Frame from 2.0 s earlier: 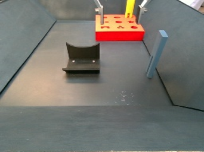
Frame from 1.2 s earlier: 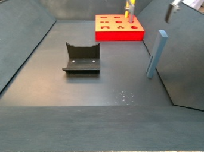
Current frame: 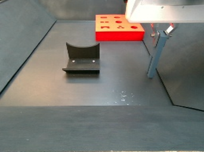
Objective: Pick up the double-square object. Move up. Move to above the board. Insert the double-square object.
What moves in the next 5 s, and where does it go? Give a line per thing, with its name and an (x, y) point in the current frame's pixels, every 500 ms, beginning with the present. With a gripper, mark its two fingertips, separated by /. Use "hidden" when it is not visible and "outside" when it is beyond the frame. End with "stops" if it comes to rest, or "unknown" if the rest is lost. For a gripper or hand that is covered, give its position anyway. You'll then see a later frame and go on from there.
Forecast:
blue double-square peg: (157, 54) (157, 54) (160, 47) (162, 41) (170, 30) (183, 14) (189, 6) stops
gripper: (149, 45)/(166, 45) (152, 45)/(164, 45) (152, 44)/(164, 44) (154, 33)/(168, 34) (164, 19)/(179, 20) outside outside stops

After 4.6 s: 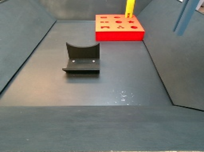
blue double-square peg: (189, 5) (189, 5) (189, 5) (189, 5) (189, 5) (166, 3) (141, 1) hidden hidden (107, 1) (106, 2)

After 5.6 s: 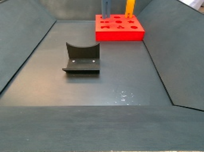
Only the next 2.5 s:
blue double-square peg: (106, 5) (105, 5) (105, 7) (106, 8) (105, 8) (104, 10)
gripper: outside outside outside outside outside (104, 2)/(104, 5)

